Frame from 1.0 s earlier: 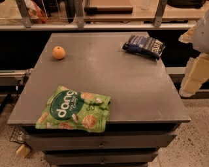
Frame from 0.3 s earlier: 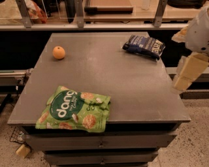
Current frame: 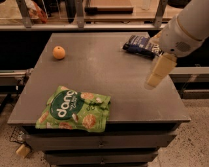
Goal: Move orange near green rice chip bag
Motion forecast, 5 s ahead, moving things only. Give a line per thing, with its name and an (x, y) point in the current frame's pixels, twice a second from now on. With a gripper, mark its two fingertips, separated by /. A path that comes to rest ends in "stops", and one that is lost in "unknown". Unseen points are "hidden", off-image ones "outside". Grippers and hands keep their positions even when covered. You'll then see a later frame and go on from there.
orange: (59, 53) (59, 53) (59, 53) (59, 53) (59, 53) (59, 53) (59, 53) (59, 53) (58, 54) (61, 50) (72, 42)
robot gripper: (148, 87)/(150, 41) (124, 81)/(127, 40) (118, 81)/(122, 42) (89, 76)/(99, 42) (61, 71)/(76, 42) (50, 62)/(67, 38) (44, 60)/(63, 40) (43, 60)/(59, 44) (48, 53)/(55, 47) (51, 49)/(58, 42) (62, 40)/(69, 33)

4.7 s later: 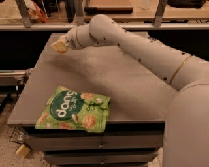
orange: (62, 47) (77, 39) (87, 46) (96, 60) (93, 70) (87, 78) (84, 84) (82, 86) (82, 87) (80, 89) (78, 89)
green rice chip bag: (75, 110) (75, 110) (75, 110) (75, 110) (75, 110) (75, 110) (75, 110) (75, 111) (74, 114) (73, 120) (73, 120)
robot gripper: (52, 46)/(59, 39) (67, 37)/(74, 30) (78, 44)/(84, 36) (87, 59)/(92, 51) (84, 69)/(89, 61) (77, 78)/(82, 69) (73, 85)/(78, 76) (70, 88)/(76, 77) (69, 91)/(79, 75) (69, 98)/(87, 67) (84, 86)/(102, 55)

